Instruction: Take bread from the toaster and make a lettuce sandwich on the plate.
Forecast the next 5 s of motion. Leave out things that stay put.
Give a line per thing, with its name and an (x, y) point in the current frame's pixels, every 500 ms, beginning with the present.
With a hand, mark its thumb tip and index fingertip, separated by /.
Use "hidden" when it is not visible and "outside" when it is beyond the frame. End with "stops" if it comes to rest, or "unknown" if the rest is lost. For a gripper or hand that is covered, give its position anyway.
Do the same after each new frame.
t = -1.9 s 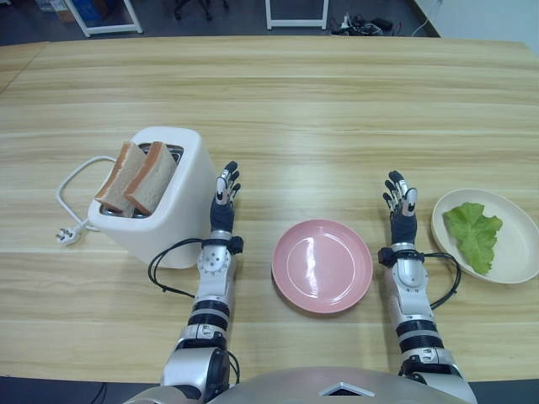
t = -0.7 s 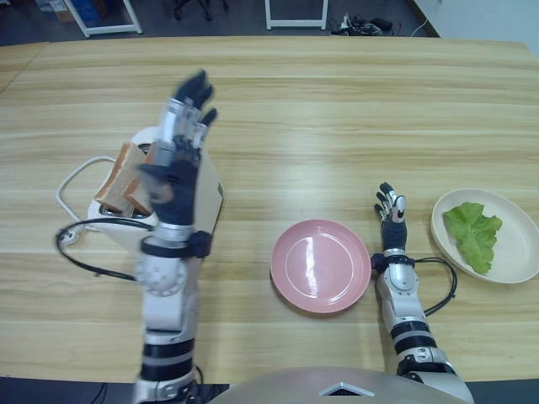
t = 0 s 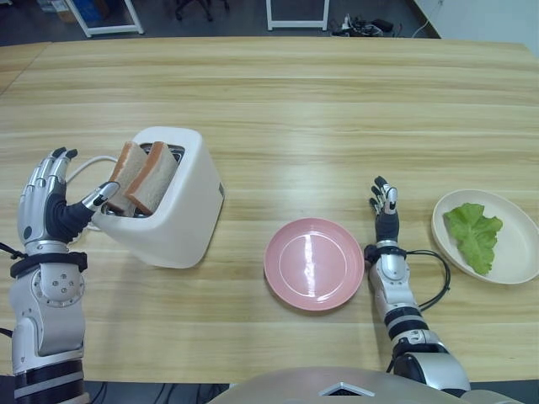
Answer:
slice of white bread: (127, 182) (125, 180) (116, 158) (126, 97) (315, 233) (320, 265) stops
green lettuce leaf: (473, 235) (473, 235) (473, 235) (473, 235) (473, 235) (473, 235) (473, 235) (473, 235) (475, 236) (472, 238) (415, 235)
left robot hand: (116, 184)/(74, 151) (117, 189)/(89, 174) (88, 156)/(79, 147) (29, 88)/(38, 72) (305, 206)/(301, 198) (309, 247)/(302, 228) (279, 214)/(265, 139) (229, 189)/(243, 177) (232, 202)/(247, 184) (236, 205)/(249, 189) (240, 208)/(252, 193)
right robot hand: (392, 189)/(379, 178) (398, 190)/(385, 178) (401, 190)/(388, 178) (402, 189)/(388, 178) (405, 189)/(392, 178) (406, 190)/(392, 179) (418, 193)/(419, 169) (476, 194)/(521, 141) (471, 238)/(495, 215) (472, 237)/(477, 222) (417, 229)/(417, 218)

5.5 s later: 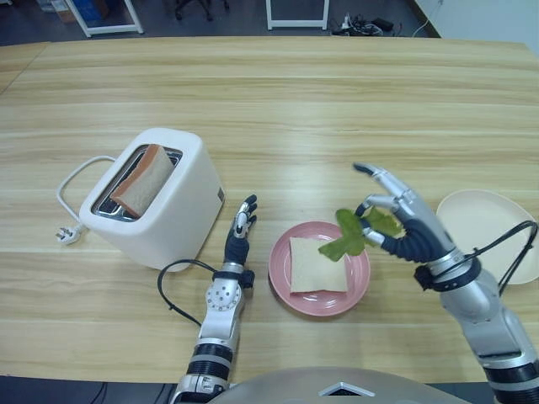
green lettuce leaf: (358, 232) (332, 254) (324, 252) (337, 263) (335, 262) (333, 256) (364, 268) (358, 276) (337, 274) (325, 269) (323, 263)
left robot hand: (245, 210)/(254, 196) (247, 211)/(257, 198) (248, 212)/(259, 199) (250, 211)/(260, 197) (252, 210)/(261, 196) (254, 211)/(263, 197) (256, 211)/(265, 197) (258, 212)/(267, 198) (261, 213)/(269, 198) stops
right robot hand: (363, 222)/(358, 213) (336, 251)/(329, 242) (323, 246)/(318, 240) (339, 256)/(335, 248) (342, 256)/(336, 248) (341, 250)/(335, 243) (367, 260)/(360, 252) (363, 268)/(356, 262) (334, 265)/(328, 258) (314, 256)/(308, 247) (311, 261)/(293, 221)

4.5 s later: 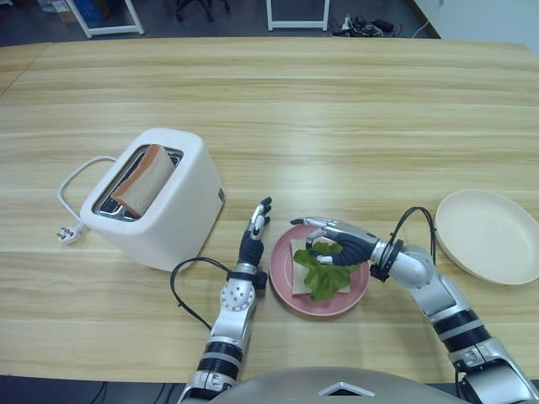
slice of white bread: (319, 266) (319, 266) (319, 266) (319, 266) (319, 266) (319, 266) (318, 266) (315, 265) (308, 262) (298, 258) (292, 257)
slice of white bread: (145, 183) (145, 183) (145, 183) (140, 181) (99, 134) (126, 109) (314, 221) (319, 247) (318, 256) (308, 254) (301, 254)
green lettuce leaf: (325, 269) (323, 263) (325, 262) (325, 262) (325, 262) (325, 262) (325, 262) (323, 262) (316, 260) (305, 255) (298, 254)
pink plate: (319, 268) (319, 268) (319, 268) (319, 268) (319, 268) (319, 268) (318, 268) (314, 267) (307, 265) (296, 262) (290, 261)
left robot hand: (262, 213)/(270, 199) (264, 215)/(272, 199) (256, 208)/(243, 128) (178, 198)/(159, 158) (80, 155)/(65, 148) (77, 118)/(70, 121) (293, 200)/(283, 189) (303, 225)/(295, 215) (305, 236)/(297, 226) (296, 238)/(287, 226) (284, 218)/(248, 160)
right robot hand: (314, 256)/(308, 247) (311, 261)/(293, 221) (408, 173)/(376, 122) (423, 180)/(394, 140) (430, 184)/(404, 153) (429, 185)/(406, 158) (432, 184)/(412, 164) (419, 192)/(402, 169) (350, 286)/(333, 231) (299, 343)/(280, 278) (296, 330)/(274, 274)

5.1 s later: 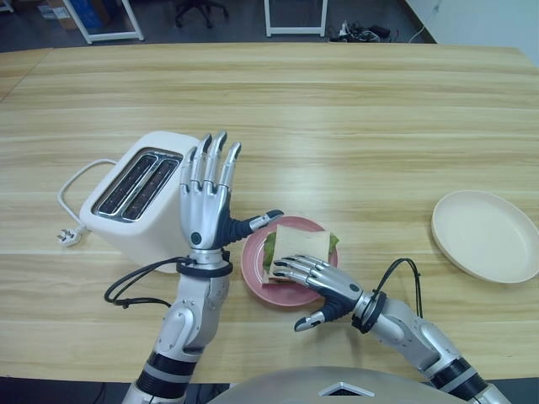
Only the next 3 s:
slice of white bread: (291, 257) (312, 254) (311, 257) (312, 258) (321, 234) (327, 199) (328, 194)
slice of white bread: (300, 254) (322, 253) (321, 256) (322, 257) (330, 234) (336, 199) (337, 195)
green lettuce leaf: (297, 253) (319, 252) (318, 254) (319, 255) (327, 232) (333, 198) (334, 194)
pink plate: (290, 261) (312, 259) (311, 262) (312, 263) (321, 239) (327, 204) (328, 199)
left robot hand: (281, 213)/(239, 144) (269, 229)/(240, 189) (248, 271)/(238, 249) (241, 302)/(245, 295) (279, 276)/(282, 268) (262, 219)/(272, 197) (214, 182)/(236, 141)
right robot hand: (296, 327)/(274, 273) (323, 319)/(297, 266) (365, 324)/(349, 295) (385, 330)/(377, 321) (341, 309)/(335, 301) (386, 242)/(358, 216) (467, 209)/(405, 156)

